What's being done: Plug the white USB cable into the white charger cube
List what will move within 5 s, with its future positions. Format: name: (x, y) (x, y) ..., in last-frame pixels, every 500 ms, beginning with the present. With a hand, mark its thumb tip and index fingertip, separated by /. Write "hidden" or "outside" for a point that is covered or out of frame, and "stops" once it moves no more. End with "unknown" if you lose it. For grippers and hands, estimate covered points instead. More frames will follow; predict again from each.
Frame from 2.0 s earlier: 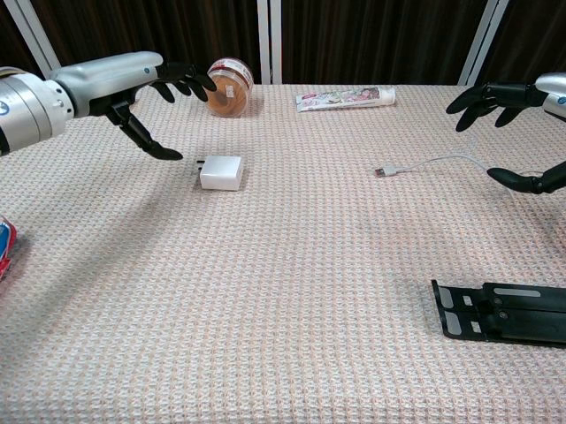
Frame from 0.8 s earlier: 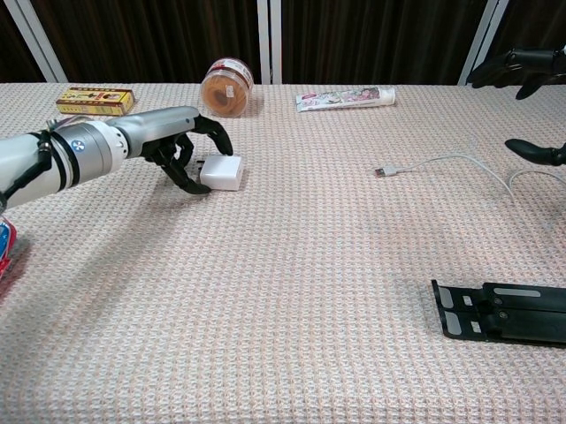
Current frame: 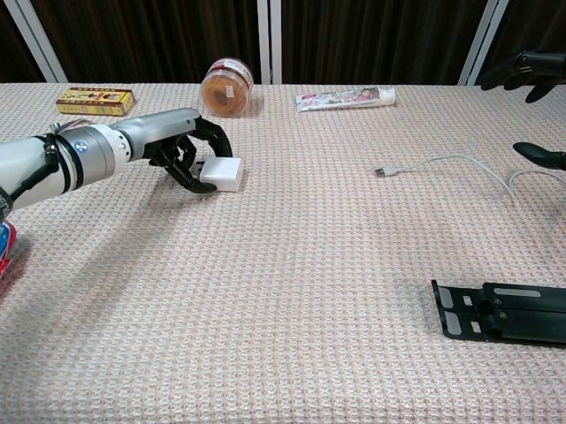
white charger cube: (221, 174) (223, 163) (216, 169) (211, 177) (213, 181) (211, 184) (209, 185) (203, 160) (216, 118) (245, 119) (255, 114)
white USB cable: (474, 168) (474, 168) (474, 168) (474, 168) (474, 168) (474, 168) (474, 168) (479, 160) (479, 158) (465, 164) (439, 174)
left robot hand: (216, 188)/(230, 159) (218, 178)/(232, 147) (210, 185)/(226, 152) (206, 193)/(222, 161) (207, 197)/(223, 165) (205, 200)/(221, 168) (202, 201)/(218, 169) (196, 177)/(213, 144) (210, 135)/(227, 101) (241, 136)/(256, 102) (252, 130)/(265, 96)
right robot hand: (514, 146)/(481, 87) (485, 135)/(455, 89) (396, 152)/(380, 141) (394, 178)/(380, 163) (396, 177)/(387, 163) (392, 178)/(386, 165) (389, 175)/(387, 165) (388, 147)/(386, 136) (388, 139)/(386, 128) (353, 113)/(353, 104) (311, 118)/(310, 109)

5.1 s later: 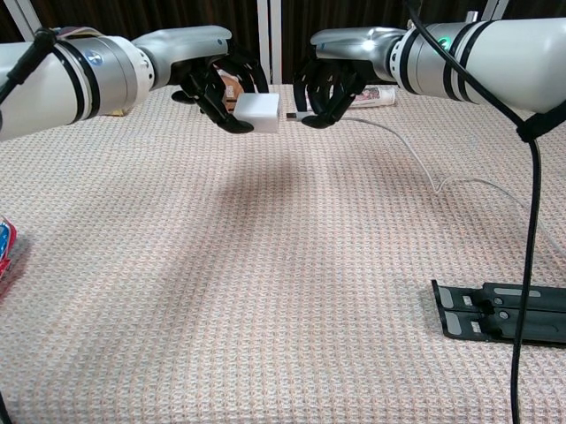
white USB cable: (433, 176) (429, 174) (426, 174) (422, 176) (420, 176) (419, 177) (418, 176) (418, 177) (417, 179) stops
right robot hand: (302, 121)/(302, 111) (296, 118)/(295, 109) (292, 117)/(291, 108) (287, 118)/(287, 109) (284, 117)/(285, 108) (286, 117)/(286, 109) (298, 114)/(294, 109) (294, 118)/(295, 112) (290, 122)/(292, 114) (288, 123)/(291, 115) (305, 135)/(305, 104)

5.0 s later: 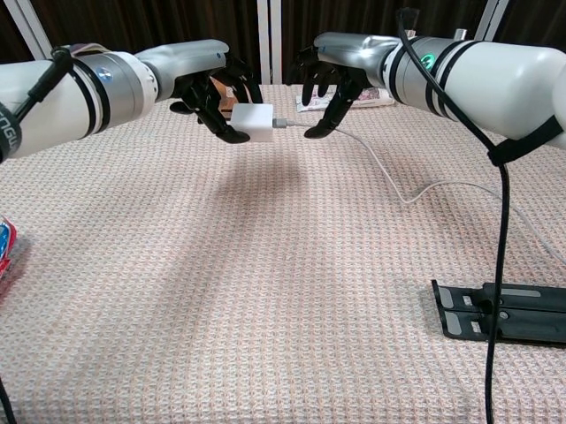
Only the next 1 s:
white charger cube: (251, 122) (247, 145) (260, 161)
white USB cable: (416, 182) (413, 191) (418, 195)
left robot hand: (249, 139)/(261, 104) (243, 162)/(256, 129) (206, 145)/(223, 96)
right robot hand: (305, 135)/(305, 104) (358, 125)/(345, 42) (435, 115)/(428, 29)

